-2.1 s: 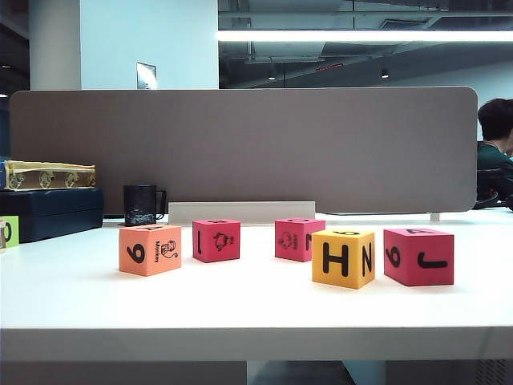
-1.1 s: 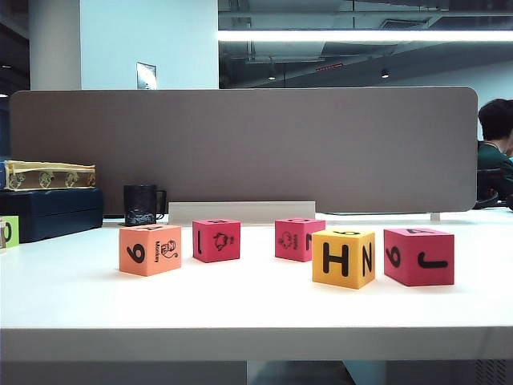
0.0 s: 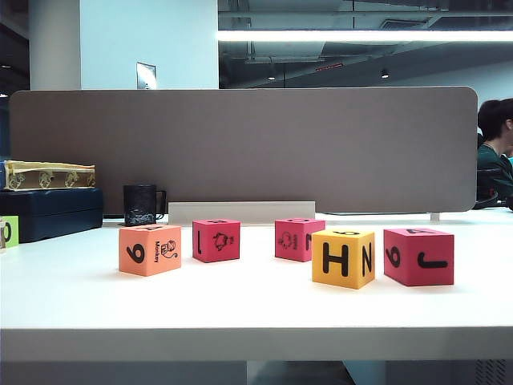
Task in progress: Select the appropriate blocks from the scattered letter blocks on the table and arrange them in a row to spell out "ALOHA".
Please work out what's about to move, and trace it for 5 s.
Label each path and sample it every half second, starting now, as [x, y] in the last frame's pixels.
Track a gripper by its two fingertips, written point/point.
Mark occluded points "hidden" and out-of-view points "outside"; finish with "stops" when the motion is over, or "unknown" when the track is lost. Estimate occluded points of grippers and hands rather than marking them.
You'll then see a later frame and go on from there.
pink block with letters L and T: [216, 241] [216, 241] [216, 241] [216, 241] [216, 241] [216, 241] [216, 241] [217, 241] [218, 241] [218, 232] [211, 202]
robot's left gripper: outside [43, 54]/[45, 52] [137, 131]/[139, 130] [131, 144]/[133, 143] [133, 142]/[144, 137] [153, 174]/[194, 165] [174, 212]/[208, 220] [187, 227]/[217, 236] [201, 229]/[226, 234] [203, 230]/[224, 234] [194, 192]/[212, 195]
robot's right gripper: outside outside [377, 49]/[379, 50] outside outside outside outside outside stops

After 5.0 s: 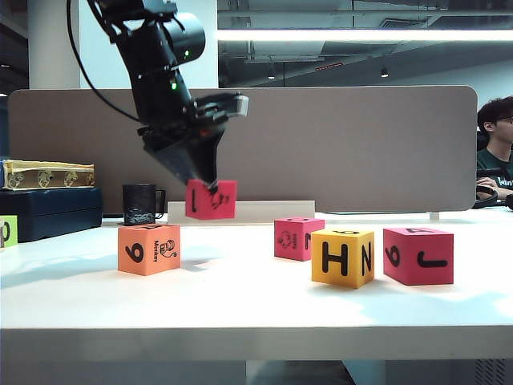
pink block with letters L and T: [211, 199] [200, 196] [182, 203] [171, 239] [163, 258] [161, 265] stops
robot's left gripper: [197, 189]/[214, 191] [180, 185]/[197, 181] [168, 190]/[187, 183] [151, 240]/[173, 237] [158, 254]/[192, 256] [170, 236]/[203, 241] [181, 132]/[211, 129] [158, 32]/[163, 29] outside outside outside
robot's right gripper: outside outside outside outside outside outside outside [316, 66]/[318, 68] [204, 166]/[206, 167] [117, 240]/[120, 240] [128, 247]/[130, 247]

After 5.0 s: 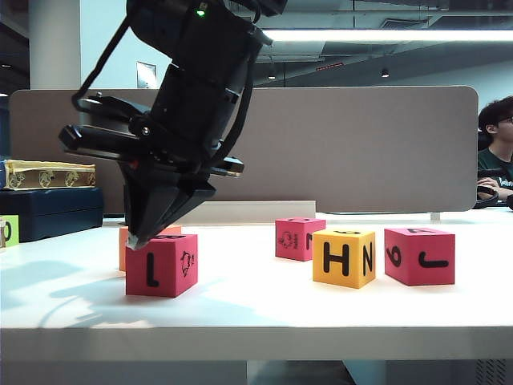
pink block with letters L and T: [161, 265] [177, 261] [189, 256] [199, 245] [203, 246] [202, 253] [202, 253] [202, 253] [197, 253] [187, 251] [185, 243]
robot's right gripper: [129, 245]/[131, 245] [153, 236]/[156, 236] [170, 231]/[173, 231] [189, 219]/[191, 218] [200, 201]/[202, 201] [221, 141]/[223, 141] [199, 208]/[242, 205] [163, 246]/[234, 249] [163, 239]/[209, 243] [184, 243]/[223, 244] [187, 230]/[204, 230]

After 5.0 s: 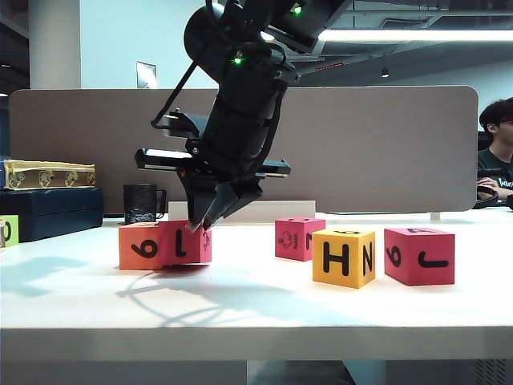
pink block with rabbit picture: [300, 239] [300, 239] [300, 239] [300, 239] [300, 239] [300, 239] [300, 239] [301, 239] [303, 239] [305, 240] [286, 238]
robot's left gripper: outside outside outside [148, 22]/[150, 22] [211, 77]/[213, 75] [250, 107]/[252, 106] [280, 217]/[320, 210] [278, 225]/[319, 224] [289, 226]/[325, 226] [289, 229]/[319, 229] [269, 230]/[302, 232]
robot's right gripper: [189, 228]/[203, 227] [202, 207]/[216, 207] [215, 191]/[228, 191] [279, 127]/[285, 127] [373, 98]/[379, 98] outside outside outside stops

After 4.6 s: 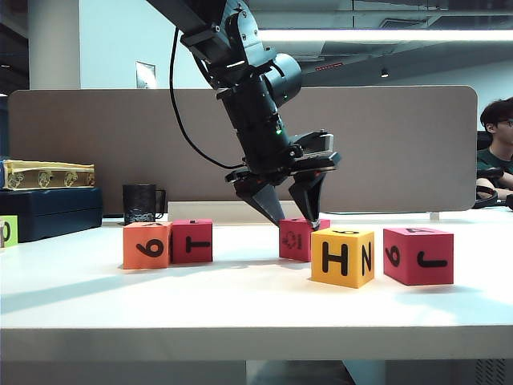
pink block with rabbit picture: [305, 240] [284, 238] [264, 240] [244, 242] [243, 242] [243, 242] [243, 242] [235, 241] [231, 240] stops
robot's left gripper: [288, 229]/[319, 229] [264, 230]/[297, 233] [232, 225]/[265, 232] [225, 224]/[266, 232] [255, 189]/[288, 191] [279, 209]/[282, 210] [273, 234]/[275, 234] [257, 227]/[259, 228] [255, 224]/[258, 225] [295, 129]/[301, 127] [294, 171]/[303, 167]

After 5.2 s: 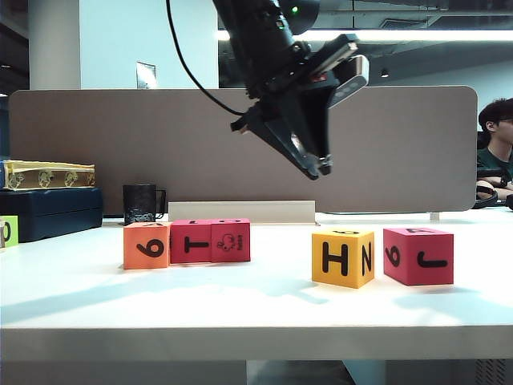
yellow block with letter H: [343, 258] [343, 258] [343, 258] [344, 252] [347, 243] [345, 236] [345, 242] stops
robot's left gripper: [317, 178]/[330, 172] [306, 221]/[335, 215] [344, 256]/[354, 255] [349, 245]/[353, 246] [354, 233]/[358, 233] [347, 214]/[350, 214] [332, 192]/[350, 195] [320, 198]/[373, 194] [334, 221]/[389, 217] [335, 220]/[390, 217] [334, 202]/[388, 198]

